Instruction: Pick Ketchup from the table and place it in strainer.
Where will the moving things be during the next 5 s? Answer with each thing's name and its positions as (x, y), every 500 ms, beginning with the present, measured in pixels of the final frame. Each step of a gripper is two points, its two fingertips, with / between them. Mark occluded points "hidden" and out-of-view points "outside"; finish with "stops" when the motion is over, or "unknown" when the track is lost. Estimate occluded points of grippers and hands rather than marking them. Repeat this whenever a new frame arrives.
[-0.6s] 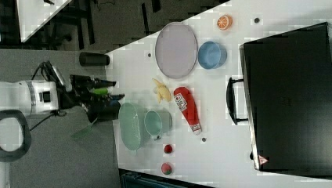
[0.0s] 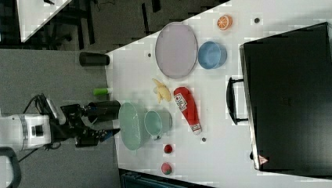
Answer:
red ketchup bottle: (187, 109) (187, 109) (187, 109) (187, 108) (187, 108) (185, 107) (163, 106) (142, 110) (126, 120) (115, 128) (130, 127)
black robot gripper: (100, 109)/(120, 130) (131, 105)/(145, 117) (162, 101)/(170, 104) (175, 101)/(184, 102) (184, 102)/(193, 104) (185, 102)/(194, 103) (164, 100)/(171, 101) (143, 105)/(150, 106) (126, 117)/(134, 118) (115, 126)/(122, 127) (126, 125)/(132, 126)

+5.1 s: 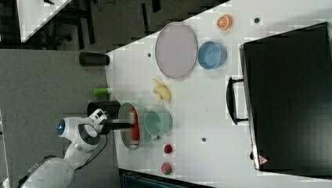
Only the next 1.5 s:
black robot gripper: (129, 125)/(134, 126) (117, 113)/(123, 120) (106, 101)/(112, 115) (96, 90)/(102, 110)

